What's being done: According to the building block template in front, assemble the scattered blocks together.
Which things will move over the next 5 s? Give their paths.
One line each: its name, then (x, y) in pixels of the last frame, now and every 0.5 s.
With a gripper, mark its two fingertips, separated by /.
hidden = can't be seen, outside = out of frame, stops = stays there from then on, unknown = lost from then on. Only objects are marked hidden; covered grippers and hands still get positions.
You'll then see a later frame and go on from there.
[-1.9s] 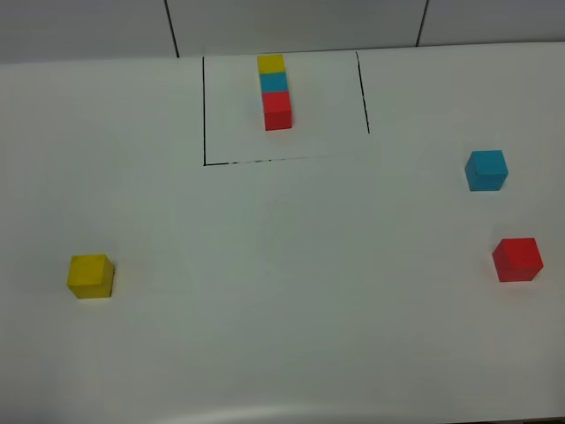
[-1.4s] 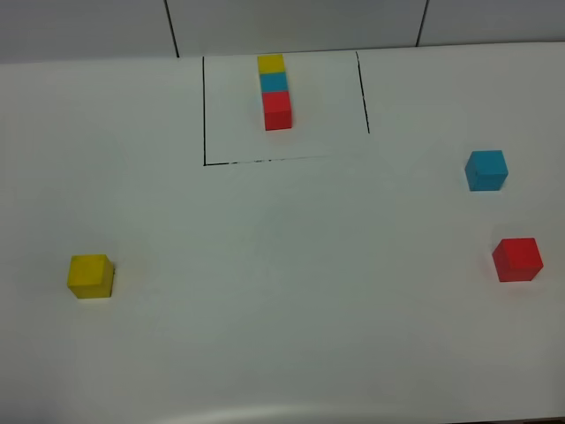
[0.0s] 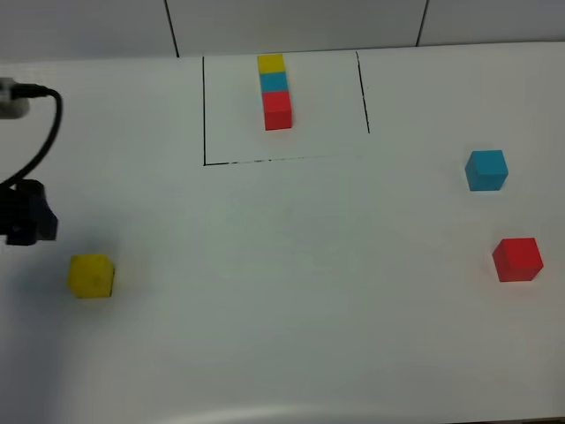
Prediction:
yellow cube: (91, 276) (91, 276) (91, 276) (94, 273) (121, 247) (147, 220) (178, 195) (239, 201) (272, 209) (277, 215) (277, 221)
left gripper: (48, 239)/(0, 246) (97, 275)/(9, 279) (125, 285)/(41, 286) (130, 287)/(53, 288) (142, 253)/(98, 262) (154, 219)/(144, 236) (171, 187)/(191, 211) (236, 190)/(245, 217) (271, 197)/(274, 225) (276, 204)/(279, 232) (276, 209)/(278, 239)

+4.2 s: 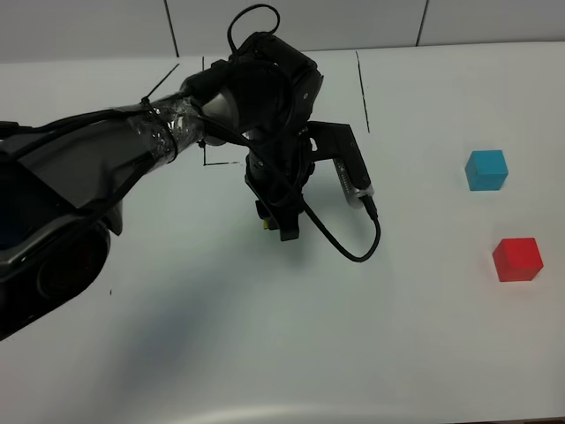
left gripper: (276, 199)/(279, 227) (276, 206)/(278, 235) (276, 209)/(278, 239) (277, 192)/(281, 250) (278, 154)/(282, 211) (195, 141)/(182, 168) (113, 128)/(81, 125) (36, 121)/(0, 100) outside outside outside

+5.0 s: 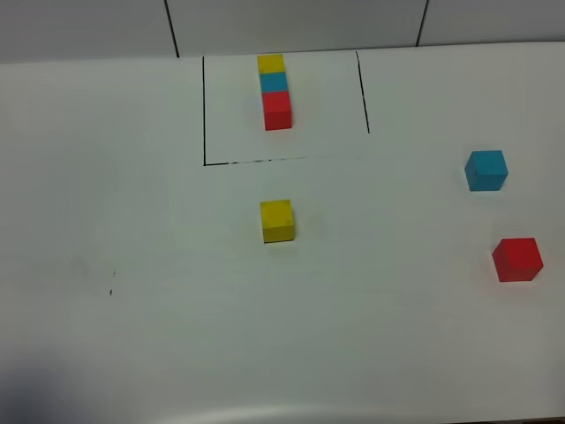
right gripper: outside outside outside outside outside outside outside (529, 191)/(563, 187) (503, 178)/(555, 174) (478, 166)/(547, 161) (465, 170)/(535, 167)

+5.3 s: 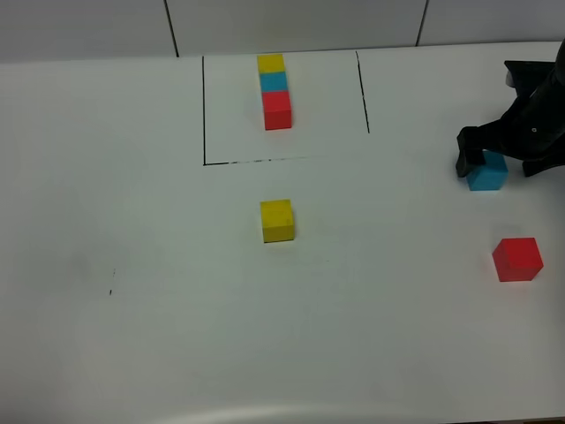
blue cube: (486, 170) (486, 170) (487, 170) (441, 182) (385, 196) (361, 206) (340, 211) (326, 214) (317, 217) (310, 219) (309, 219)
right gripper: (461, 176)/(527, 175) (454, 181)/(513, 177) (469, 184)/(507, 180) (434, 199)/(452, 183) (389, 216)/(387, 186) (366, 224)/(363, 195) (346, 229)/(342, 200) (332, 233)/(329, 204) (323, 236)/(320, 208) (316, 239)/(313, 210) (315, 239)/(312, 210)

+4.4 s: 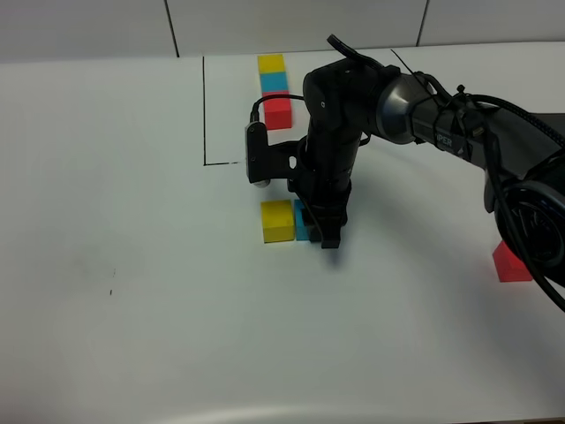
red cube: (517, 260) (517, 260) (517, 260) (517, 260) (517, 260) (517, 260) (517, 260) (517, 260) (517, 260) (499, 252) (446, 231)
right gripper: (316, 239)/(313, 210) (315, 239)/(313, 210) (314, 239)/(312, 210) (314, 239)/(312, 210) (314, 241)/(312, 209) (341, 237)/(346, 187) (410, 225)/(441, 186) (488, 256)/(558, 243) (491, 269)/(552, 261) (484, 264)/(519, 249) (438, 248)/(454, 221)

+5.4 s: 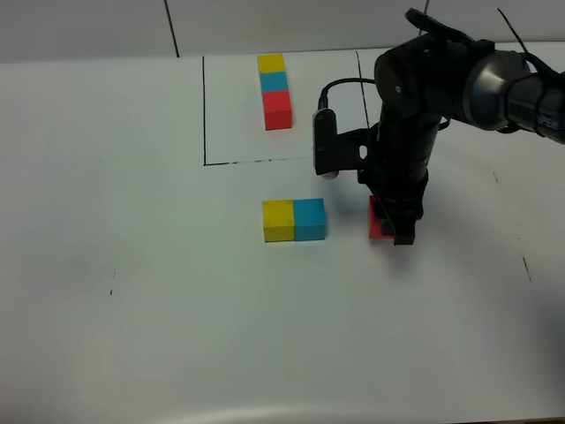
red cube: (386, 217) (361, 216) (355, 209) (355, 218) (346, 218) (340, 218) stops
right gripper: (388, 233)/(386, 207) (363, 231)/(361, 205) (355, 223)/(356, 198) (355, 233)/(355, 207) (346, 234)/(346, 207) (341, 234)/(340, 208) (340, 234)/(339, 208) (340, 234)/(339, 208) (344, 227)/(342, 190) (377, 246)/(389, 204) (410, 287)/(434, 246)

